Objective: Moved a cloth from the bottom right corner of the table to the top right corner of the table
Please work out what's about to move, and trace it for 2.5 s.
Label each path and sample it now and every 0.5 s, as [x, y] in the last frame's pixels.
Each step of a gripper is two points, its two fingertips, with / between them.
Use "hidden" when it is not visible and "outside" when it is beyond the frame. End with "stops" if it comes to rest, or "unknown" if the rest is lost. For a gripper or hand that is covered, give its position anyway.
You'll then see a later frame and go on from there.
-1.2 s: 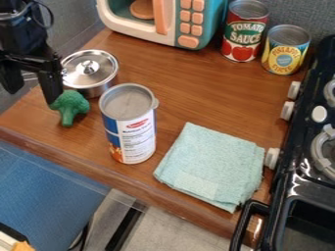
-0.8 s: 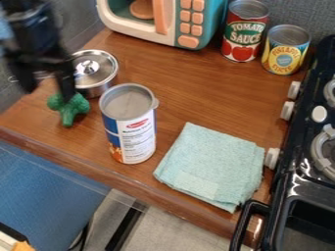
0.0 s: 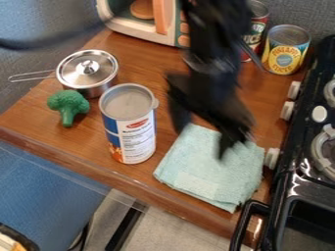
light blue folded cloth: [211, 166] [211, 165] [209, 163] [221, 140] [241, 102] [241, 83]
black robot gripper: [179, 134]/[220, 159] [199, 163]/[241, 189] [178, 158]/[217, 178] [184, 134]/[219, 149] [206, 96]/[239, 107] [209, 79]/[240, 87]

